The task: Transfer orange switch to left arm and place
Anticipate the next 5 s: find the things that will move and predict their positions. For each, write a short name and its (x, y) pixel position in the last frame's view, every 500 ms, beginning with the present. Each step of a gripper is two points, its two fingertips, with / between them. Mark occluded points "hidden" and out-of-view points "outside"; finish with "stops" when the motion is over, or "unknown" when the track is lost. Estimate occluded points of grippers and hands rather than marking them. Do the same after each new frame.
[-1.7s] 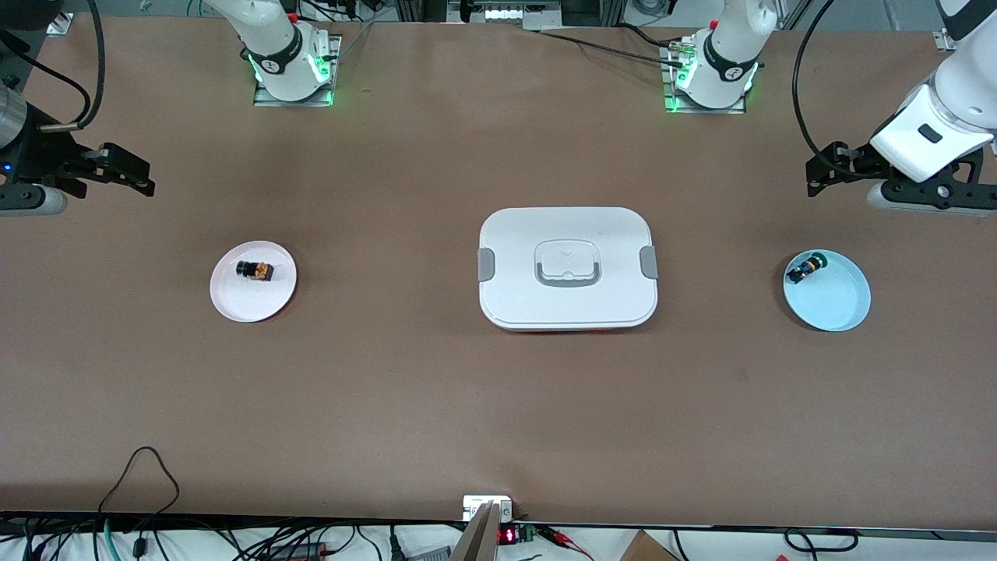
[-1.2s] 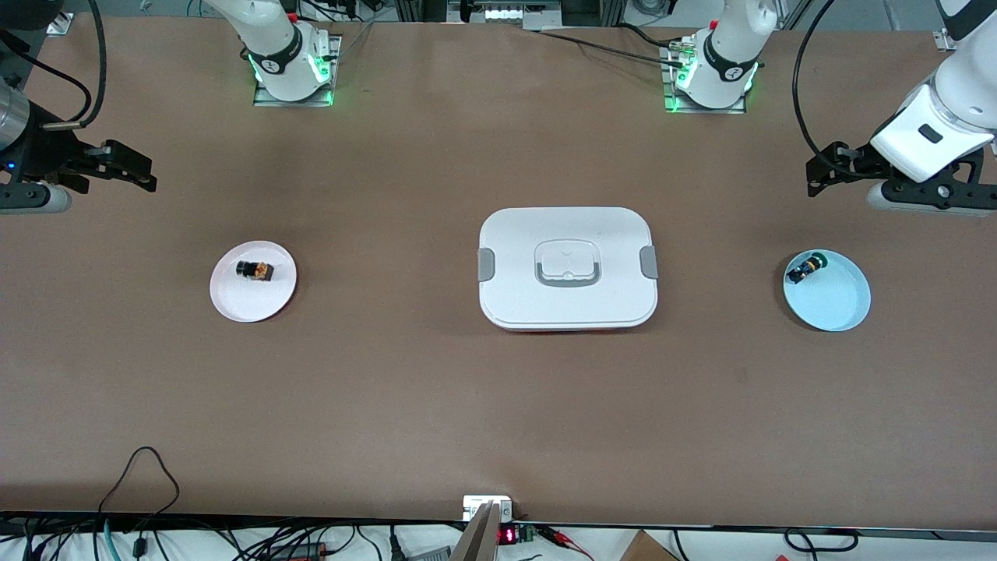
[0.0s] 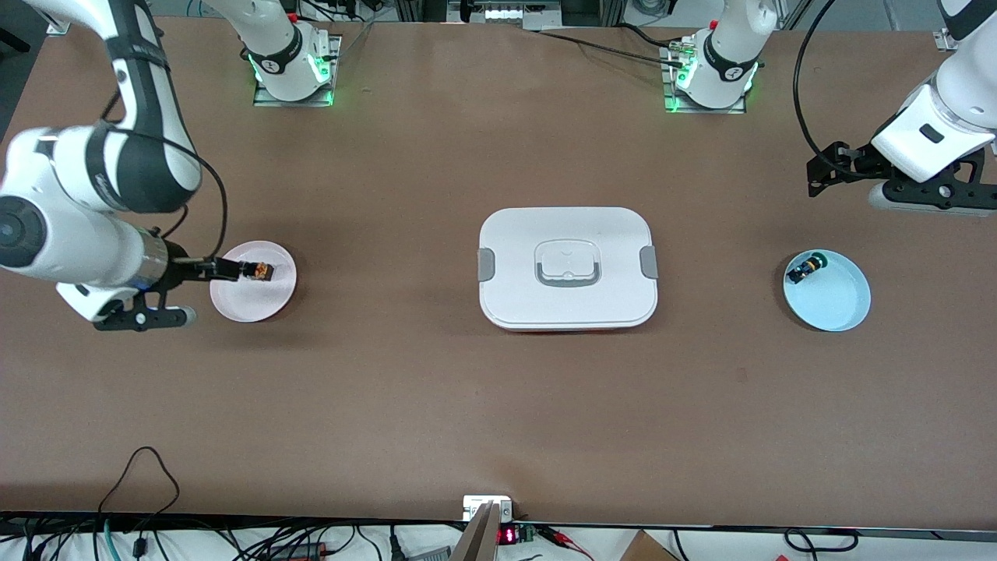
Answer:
robot's right gripper: (183, 278)/(234, 276) (214, 297)/(258, 296) (229, 290)/(271, 289) (235, 278)/(276, 278) (228, 273)/(268, 274) (233, 272)/(272, 273) (237, 269)/(276, 270) (240, 269)/(276, 268) (245, 267)/(275, 267) (248, 278)/(278, 273) (256, 273)/(286, 265)

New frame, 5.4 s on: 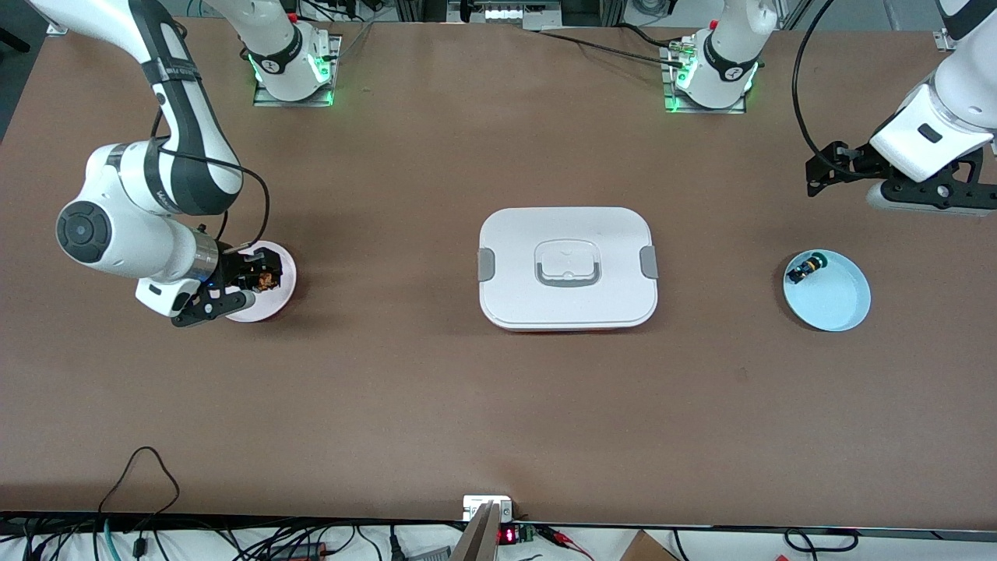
orange and black switch: (262, 279) (291, 270) (342, 230) (410, 199) (473, 175) (516, 158) (535, 148) (541, 143) (543, 141) (545, 139) (563, 139)
robot's left gripper: (811, 192)/(874, 197) (811, 191)/(874, 196) (780, 166)/(834, 176) (742, 151)/(769, 164) (695, 150)/(695, 162) (605, 155)/(596, 165) (548, 154)/(544, 163) (535, 151)/(534, 155) (533, 151)/(533, 153) (535, 148)/(535, 150) (546, 146)/(548, 150)
robot's right gripper: (245, 281)/(277, 271) (277, 278)/(310, 258) (317, 247)/(343, 212) (397, 220)/(415, 178) (483, 195)/(489, 146) (523, 187)/(524, 137) (546, 171)/(545, 121) (550, 169)/(549, 119) (551, 167)/(550, 117) (548, 176)/(547, 111) (519, 206)/(523, 140)

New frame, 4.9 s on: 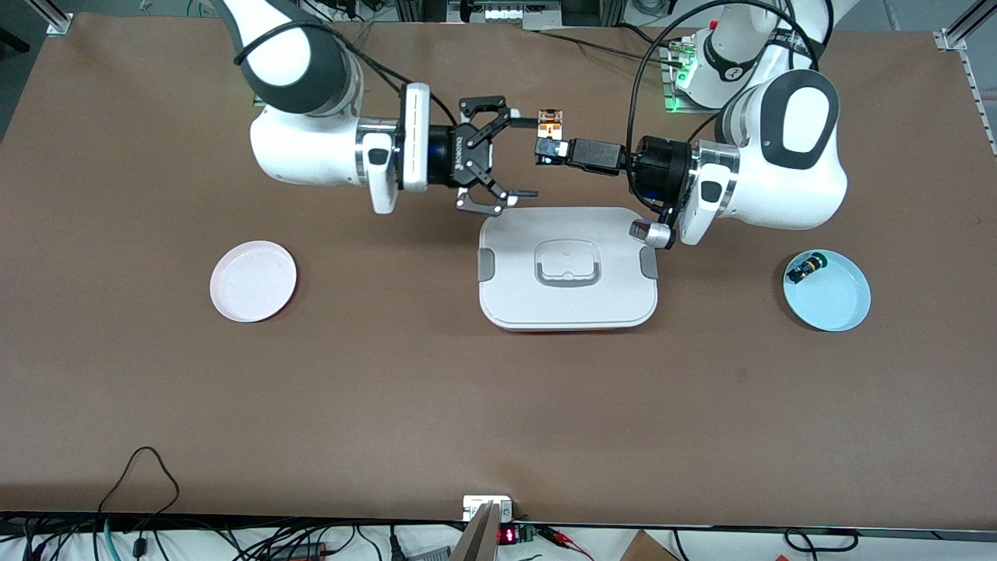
orange and black switch: (548, 136) (604, 151) (679, 187) (734, 217) hidden hidden hidden hidden hidden hidden hidden
robot's left gripper: (538, 146)/(539, 149) (590, 159)/(595, 163) (666, 192)/(679, 198) (718, 215)/(734, 225) (778, 246)/(793, 261) (834, 281)/(845, 300) (838, 290)/(845, 308) (832, 291)/(837, 309) (827, 293)/(832, 311) (825, 292)/(830, 311) (831, 280)/(841, 321)
robot's right gripper: (537, 189)/(538, 124) (459, 241)/(468, 177) (430, 237)/(440, 180) (389, 218)/(414, 181) (296, 193)/(340, 180) (160, 214)/(222, 212) (112, 219)/(168, 224) (127, 210)/(185, 213) (121, 203)/(179, 204) (126, 203)/(183, 203) (113, 200)/(172, 199)

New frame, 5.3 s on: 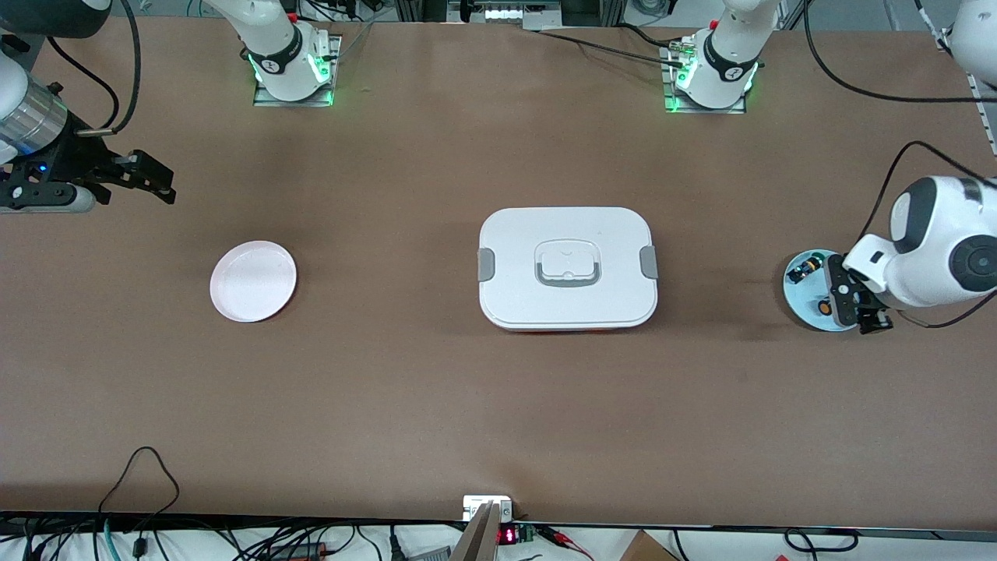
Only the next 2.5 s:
robot's left gripper: (845, 273)/(854, 316) (874, 242)/(893, 290) (852, 230)/(893, 274) (820, 230)/(880, 251) (817, 218)/(880, 221) (818, 212)/(880, 218)

